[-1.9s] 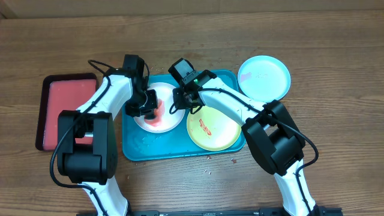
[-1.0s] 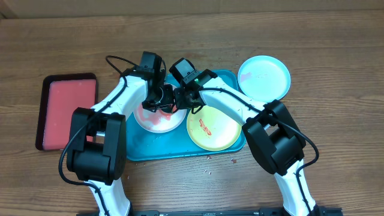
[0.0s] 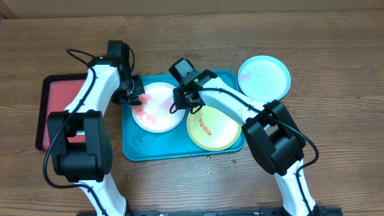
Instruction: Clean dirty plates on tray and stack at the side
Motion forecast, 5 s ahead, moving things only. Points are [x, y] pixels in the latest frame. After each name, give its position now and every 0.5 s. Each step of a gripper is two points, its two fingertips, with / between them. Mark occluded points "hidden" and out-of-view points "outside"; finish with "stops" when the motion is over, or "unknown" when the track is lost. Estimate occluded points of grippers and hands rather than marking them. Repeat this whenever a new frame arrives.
pinkish white plate: [158, 107] [156, 99] [155, 90] [156, 80] [178, 80] [246, 57] [267, 64] [265, 76] stops
pink and green sponge: [137, 101] [108, 100] [78, 98] [60, 97] [59, 97] [59, 97] [60, 97] [61, 97] [63, 95] [83, 88] [99, 83]
robot's left gripper: [134, 97]/[134, 97] [108, 81]/[108, 81] [79, 86]/[79, 86] [57, 96]/[57, 95] [57, 96]/[57, 96] [57, 96]/[57, 96] [58, 96]/[58, 95] [59, 95]/[59, 95] [62, 94]/[62, 93] [88, 85]/[88, 85] [99, 83]/[99, 83]
robot's right gripper: [187, 102]/[187, 102] [187, 94]/[187, 94] [179, 74]/[179, 74] [164, 69]/[164, 69] [194, 62]/[194, 62] [282, 48]/[282, 48] [299, 73]/[299, 73] [289, 82]/[295, 85] [266, 79]/[278, 82] [218, 104]/[231, 95] [225, 110]/[234, 103]

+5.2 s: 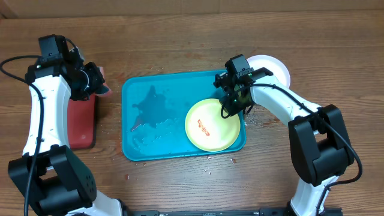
yellow plate: [212, 125] [194, 116] [188, 113] [185, 112] [182, 110] [181, 110] [180, 109] [180, 109] [180, 109] [181, 109] [181, 106]
pink and green sponge: [100, 83] [120, 82] [139, 90] [158, 100] [176, 110] [173, 111] [171, 108] [179, 108] [169, 111] [156, 100] [111, 94]
robot's left gripper: [100, 83]/[100, 83] [120, 83]/[120, 83] [142, 86]/[142, 86] [172, 91]/[172, 91] [182, 107]/[182, 107] [173, 108]/[173, 108] [166, 102]/[166, 102] [190, 109]/[190, 109] [167, 113]/[167, 113] [158, 97]/[158, 97] [106, 89]/[107, 88]
robot's right gripper: [227, 109]/[231, 106] [219, 104]/[219, 104] [212, 112]/[215, 112] [209, 110]/[209, 110] [208, 109]/[208, 109] [207, 108]/[207, 108] [207, 108]/[207, 108] [208, 109]/[208, 109] [208, 109]/[208, 109] [208, 108]/[208, 108] [208, 103]/[208, 103]

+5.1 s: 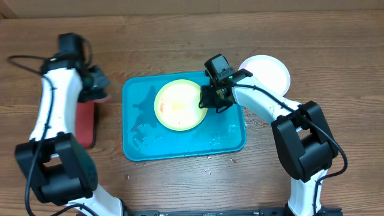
yellow plate: [181, 105] [181, 104] [183, 101] [184, 94] [187, 79] [194, 77] [236, 65] [262, 61] [263, 69] [264, 76] [264, 78]
pink and green sponge: [101, 93] [76, 108] stops
robot's left gripper: [94, 91]/[94, 90] [74, 106]/[74, 106] [62, 113]/[82, 93] [53, 97]/[73, 74] stops
robot's right gripper: [207, 102]/[207, 102] [208, 102]/[208, 102] [208, 101]/[208, 101] [205, 82]/[205, 82] [196, 70]/[196, 70] [199, 67]/[199, 67] [257, 60]/[257, 60] [300, 73]/[300, 73] [289, 79]/[297, 84] [291, 85]/[306, 93] [281, 115]/[312, 128]

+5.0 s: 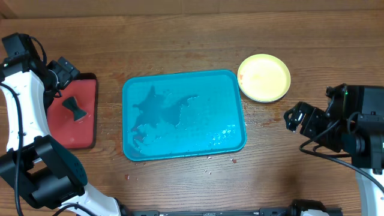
robot's left gripper: [53, 97]/[74, 74] [53, 97]/[74, 74] [54, 97]/[74, 74] [54, 97]/[74, 74] [54, 97]/[74, 74] [54, 97]/[74, 74] [54, 97]/[74, 74] [57, 103]/[78, 80] [71, 91]/[102, 81] [86, 105]/[119, 107] [104, 106]/[136, 112]
robot's right gripper: [281, 113]/[312, 126] [285, 103]/[316, 115] [284, 114]/[315, 118] [279, 119]/[309, 119] [281, 119]/[311, 121] stops

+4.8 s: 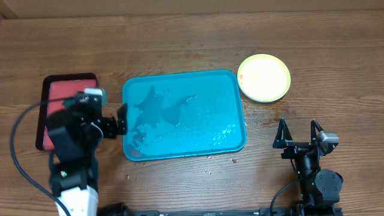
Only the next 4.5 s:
robot's left gripper: [95, 102]/[127, 106] [111, 113]/[142, 120] [109, 122]/[141, 126] [104, 126]/[137, 127] stops

